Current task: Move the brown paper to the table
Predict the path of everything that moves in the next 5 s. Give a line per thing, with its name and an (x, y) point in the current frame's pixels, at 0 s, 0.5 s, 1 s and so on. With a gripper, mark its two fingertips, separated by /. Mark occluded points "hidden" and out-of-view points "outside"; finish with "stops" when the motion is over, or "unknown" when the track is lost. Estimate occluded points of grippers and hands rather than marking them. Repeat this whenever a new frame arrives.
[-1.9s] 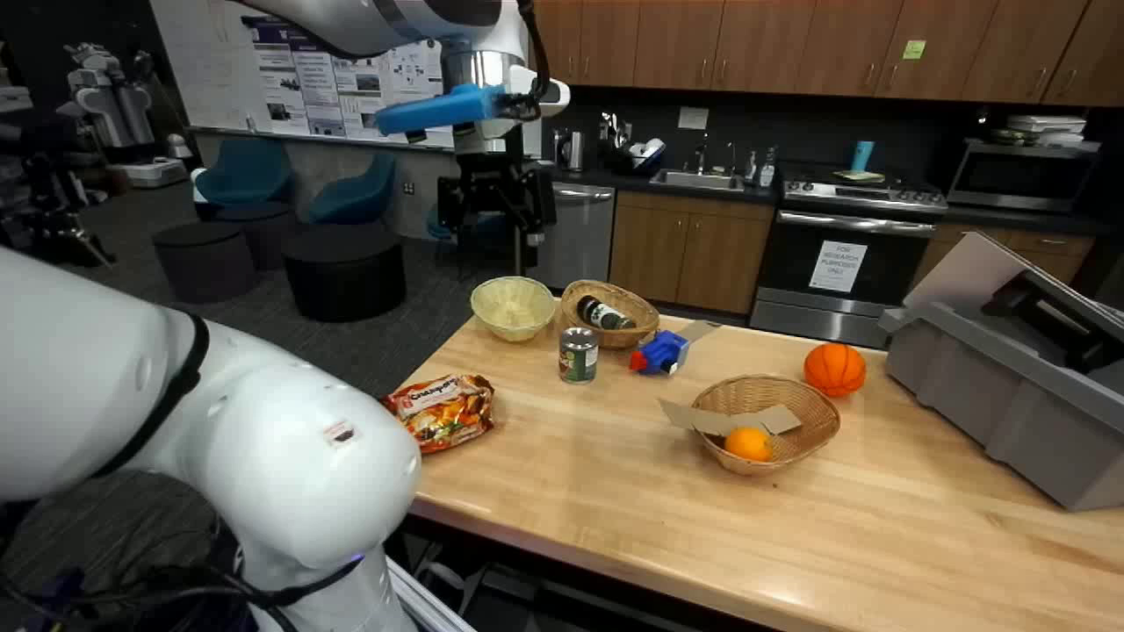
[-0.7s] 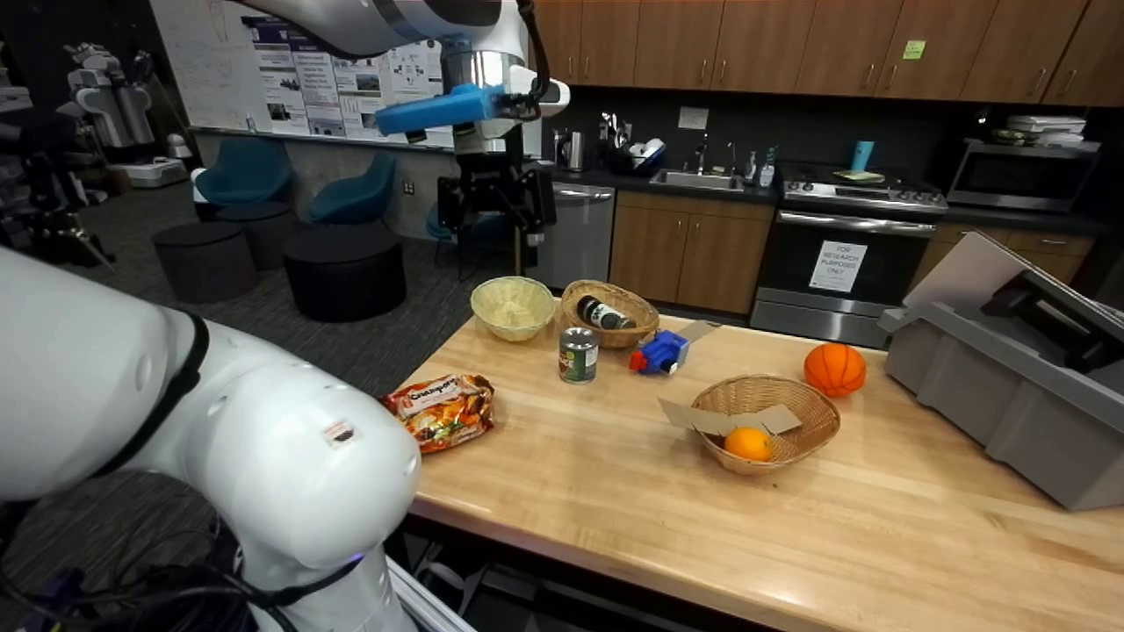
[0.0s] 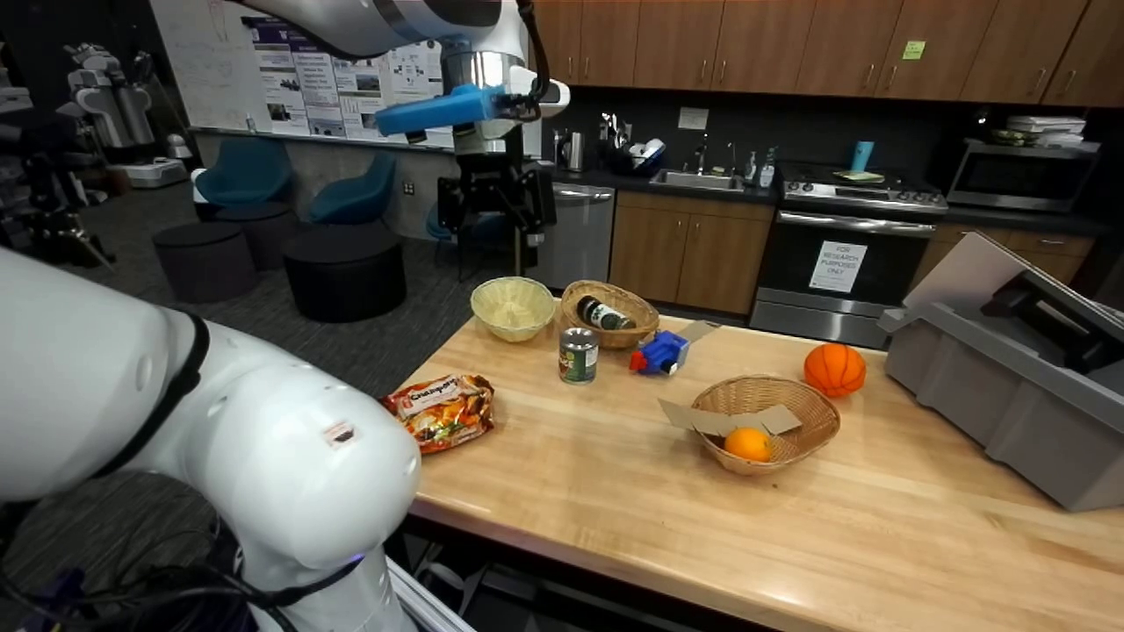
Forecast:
gripper: (530, 271)/(472, 268) (528, 271)/(471, 268) (527, 280)/(470, 276) (530, 317)/(474, 308) (542, 347)/(489, 331) (576, 344)/(522, 330) (607, 339)/(552, 340) (615, 374)/(560, 378) (620, 391)/(565, 397) (666, 346)/(610, 369) (676, 334)/(621, 360)

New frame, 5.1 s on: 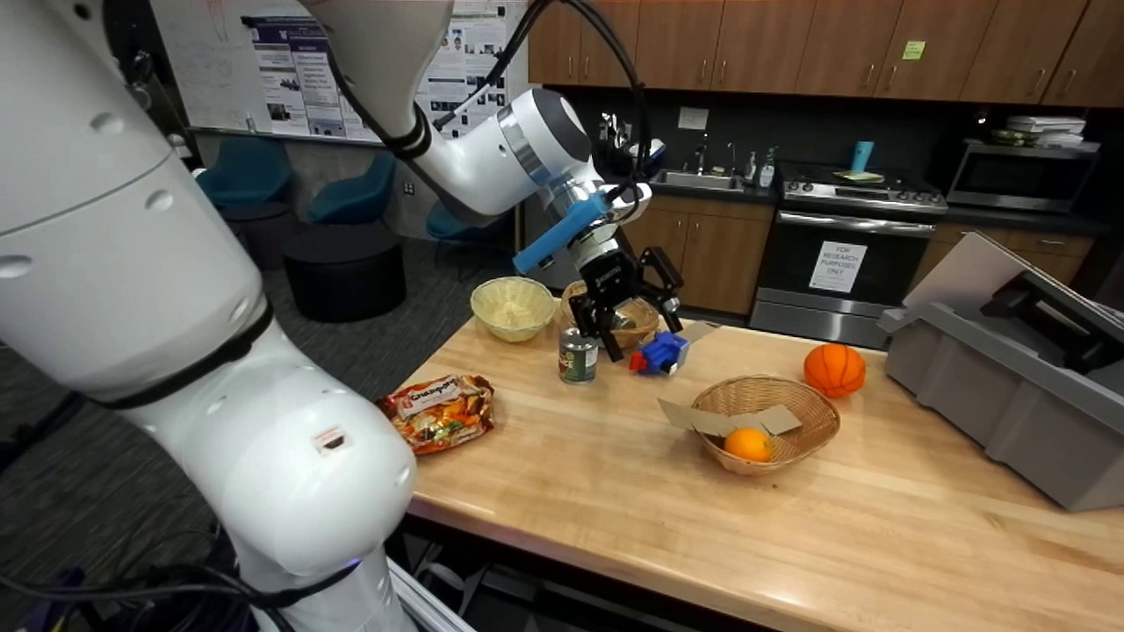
gripper: (676, 335)/(622, 361) (675, 347)/(620, 372) (659, 365)/(605, 387) (656, 395)/(600, 413) (651, 425)/(594, 441) (676, 388)/(620, 411) (686, 374)/(631, 399) (686, 374)/(631, 398) (683, 381)/(628, 405) (680, 382)/(625, 407) (671, 385)/(615, 407)

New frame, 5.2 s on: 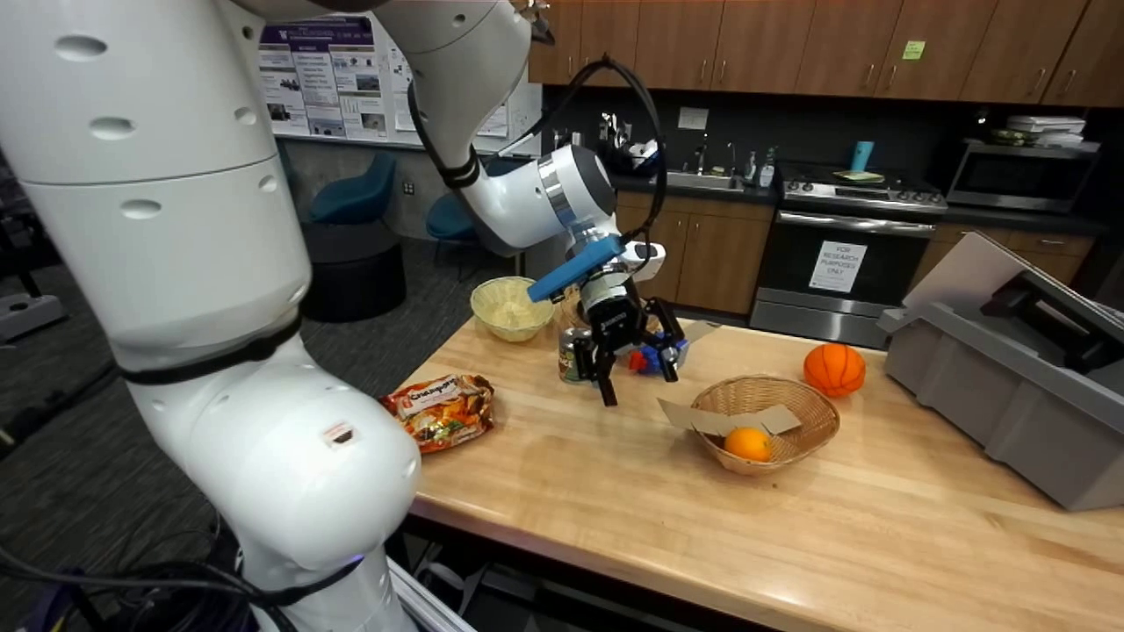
gripper: (671, 384)/(615, 406) (675, 379)/(618, 406) (673, 377)/(617, 404) (672, 377)/(616, 404) (650, 406)/(596, 429) (663, 429)/(607, 452) (690, 419)/(632, 449) (703, 389)/(646, 424) (700, 395)/(646, 425) (692, 422)/(655, 441) (677, 437)/(672, 440)

